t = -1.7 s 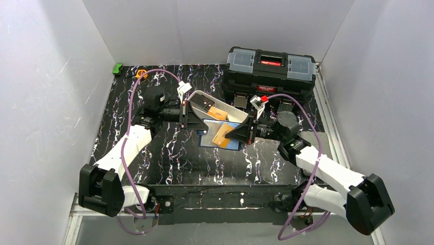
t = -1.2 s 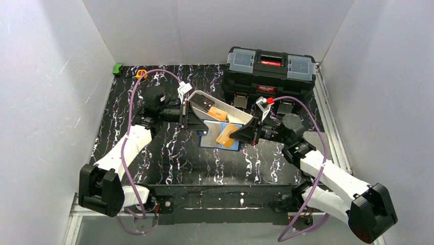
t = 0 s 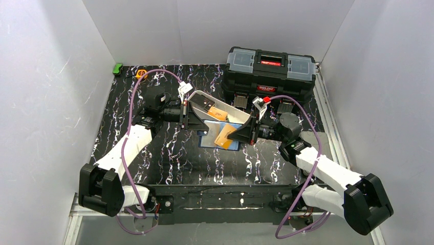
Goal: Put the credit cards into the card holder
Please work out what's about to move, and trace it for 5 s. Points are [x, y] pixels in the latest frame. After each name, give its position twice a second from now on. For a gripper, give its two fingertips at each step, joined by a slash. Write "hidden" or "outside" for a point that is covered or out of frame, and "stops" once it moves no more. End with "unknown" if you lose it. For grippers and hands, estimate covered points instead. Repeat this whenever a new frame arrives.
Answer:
blue card holder: [220, 135] [220, 134] [222, 137] [222, 139] [220, 140] [218, 139] [216, 136] [216, 133] [216, 132] [216, 128] [215, 125]
orange credit card: [226, 136] [224, 137] [222, 138] [221, 139] [218, 139] [215, 138] [213, 135] [213, 133] [212, 132] [212, 129] [211, 126]
robot's left gripper: [209, 131]/[209, 131] [210, 130]/[210, 130] [211, 130]/[211, 130] [213, 133]/[213, 133] [214, 134]/[214, 134] [214, 133]/[213, 134] [213, 130]/[214, 130] [212, 126]/[212, 127] [212, 123]/[212, 123] [212, 121]/[212, 121] [211, 117]/[212, 119]
robot's right gripper: [228, 135]/[228, 135] [227, 136]/[227, 136] [224, 135]/[224, 135] [224, 137]/[224, 137] [223, 138]/[223, 138] [218, 139]/[218, 138] [215, 135]/[216, 133] [211, 132]/[214, 130] [209, 126]/[214, 125] [208, 122]/[215, 123] [205, 117]/[213, 119]

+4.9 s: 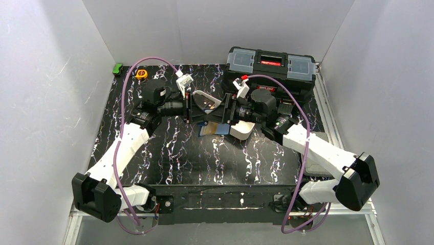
robot's left gripper: [211, 117]/[212, 119] [208, 117]/[210, 119] [211, 122]/[211, 122] [213, 118]/[213, 118] [212, 117]/[213, 121] [207, 108]/[215, 121] [205, 110]/[215, 125] [200, 111]/[212, 125] stops
robot's right gripper: [204, 117]/[212, 118] [198, 114]/[207, 115] [223, 111]/[234, 107] [225, 129]/[234, 124] [222, 123]/[222, 123] [222, 122]/[223, 122] [221, 124]/[221, 124] stops

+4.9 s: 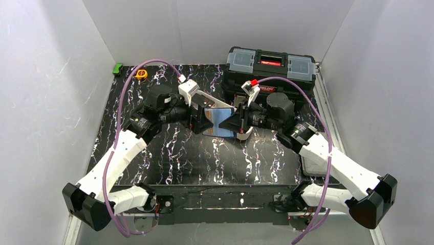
blue card holder: [218, 122] [216, 126] [215, 130] [215, 131] [216, 129] [217, 127] [218, 125] [220, 123] [216, 129] stops
orange credit card: [208, 122] [207, 128] [206, 133] [206, 133] [207, 132] [207, 129] [207, 127] [209, 126] [207, 131] stops
robot's left gripper: [200, 111]/[213, 124] [206, 115]/[213, 126] [210, 128]/[210, 131] [210, 133]/[210, 133] [211, 129]/[211, 130] [211, 129]/[211, 129] [212, 126]/[212, 126] [211, 117]/[212, 124] [213, 111]/[215, 115] [216, 121]/[217, 127] [215, 124]/[216, 126]
robot's right gripper: [220, 124]/[220, 124] [219, 127]/[220, 127] [220, 131]/[220, 131] [221, 135]/[222, 132] [232, 131]/[233, 129] [230, 129]/[230, 128] [225, 129]/[225, 128] [226, 131]/[226, 131] [224, 135]/[224, 135] stops

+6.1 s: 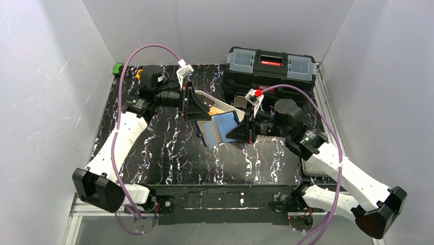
blue card holder: [218, 129] [217, 129] [216, 130] [209, 143] [206, 151] stops
orange credit card: [210, 131] [209, 132] [208, 132] [202, 147] [200, 154] stops
robot's left gripper: [211, 110]/[211, 121] [211, 121]/[212, 134] [203, 126]/[205, 140] [187, 120]/[195, 131] [184, 119]/[193, 130] [183, 119]/[192, 130] [182, 98]/[193, 109] [196, 88]/[203, 102] [211, 89]/[215, 105] [213, 89]/[216, 106] [216, 92]/[217, 109]
robot's right gripper: [226, 135]/[227, 134] [225, 134]/[226, 134] [221, 136]/[221, 136] [213, 148]/[214, 148] [209, 153]/[213, 153] [216, 153]/[225, 151] [226, 121]/[240, 119] [224, 109]/[238, 114] [223, 110]/[235, 115] [221, 111]/[232, 118] [219, 110]/[229, 117]

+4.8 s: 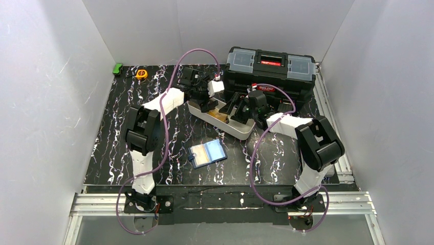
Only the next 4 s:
robot's left gripper: [214, 89]/[217, 106] [216, 95]/[218, 112] [212, 82]/[215, 98] [194, 86]/[199, 99] [187, 91]/[193, 104] stops

